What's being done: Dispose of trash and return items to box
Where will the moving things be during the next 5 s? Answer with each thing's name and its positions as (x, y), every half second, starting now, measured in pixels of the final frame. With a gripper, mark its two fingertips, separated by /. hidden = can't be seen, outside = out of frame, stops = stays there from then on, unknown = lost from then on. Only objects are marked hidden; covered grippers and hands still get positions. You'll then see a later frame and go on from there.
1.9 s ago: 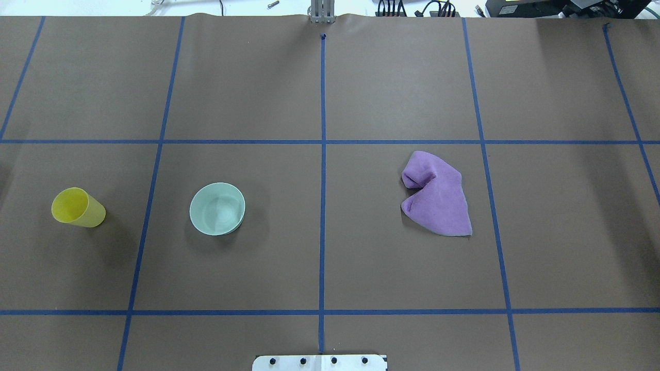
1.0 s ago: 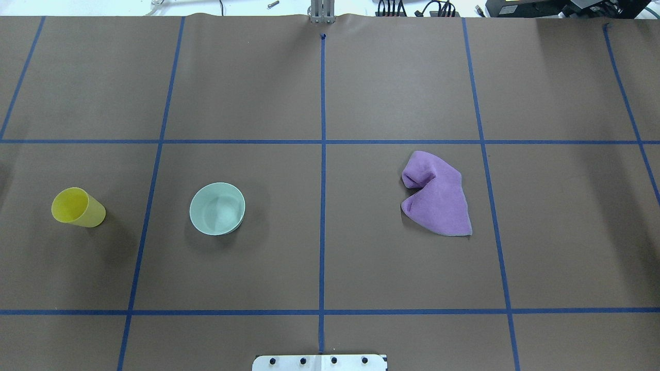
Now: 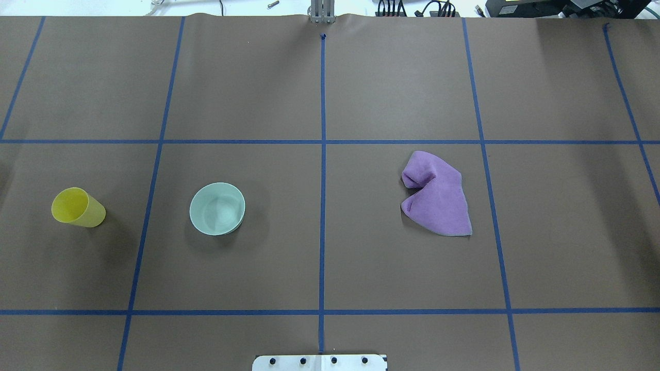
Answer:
yellow cup: (78, 207) (78, 207) (78, 207) (78, 207) (78, 207) (78, 207) (78, 207) (80, 206) (79, 197) (62, 179) (28, 159)
robot's left gripper: outside outside outside outside outside/(8, 132) (3, 178)/(42, 171) (36, 206)/(74, 200) (55, 212)/(74, 210) (65, 205)/(66, 204) (45, 186)/(46, 186) (9, 165)/(10, 165)
robot's right gripper: outside outside outside outside outside outside outside outside outside (609, 146)/(646, 143) (496, 157)/(535, 154)

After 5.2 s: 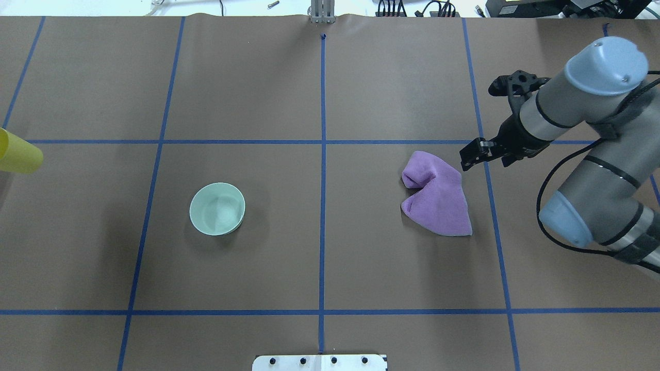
purple cloth: (437, 195) (437, 195) (436, 195) (428, 188) (430, 170) (457, 147) (490, 125) (520, 116) (549, 107) (614, 102) (652, 99)
robot's right gripper: (466, 166)/(502, 162) (420, 175)/(455, 171) (410, 185)/(443, 182) (421, 180)/(427, 179) (434, 159)/(435, 159) (470, 133)/(472, 133) (506, 112)/(507, 112) (539, 101)/(541, 101) (566, 90)/(568, 90) (638, 81)/(639, 81) outside

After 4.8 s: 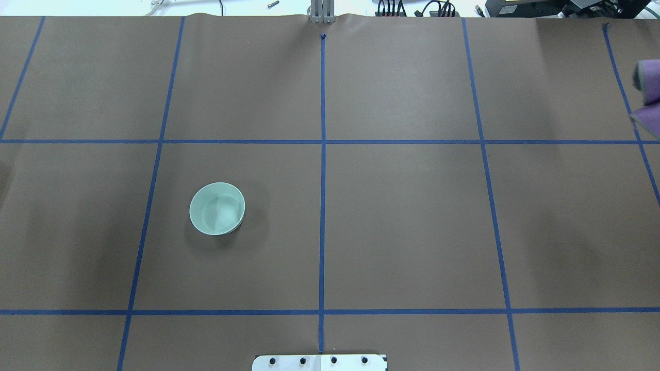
mint green bowl: (218, 209) (218, 209) (218, 209) (218, 209) (218, 209) (218, 209) (218, 209) (220, 208) (235, 200) (195, 155) (86, 82)
robot's left gripper: outside outside (66, 121)/(108, 107) (101, 134)/(140, 120) (132, 147)/(171, 133) (167, 180)/(204, 169) (179, 206)/(216, 197) (189, 212)/(216, 206) (212, 211)/(213, 211) (181, 168)/(182, 168) (60, 93)/(61, 93)

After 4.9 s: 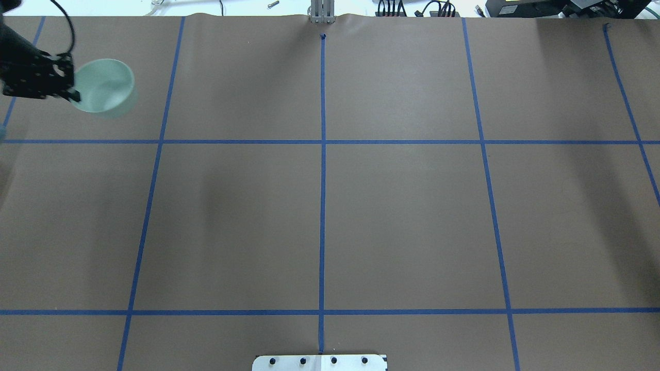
mint green bowl: (103, 88) (3, 56) hidden hidden hidden hidden hidden hidden hidden hidden hidden
robot's left gripper: (82, 102)/(83, 102) outside outside outside outside outside outside outside outside outside outside

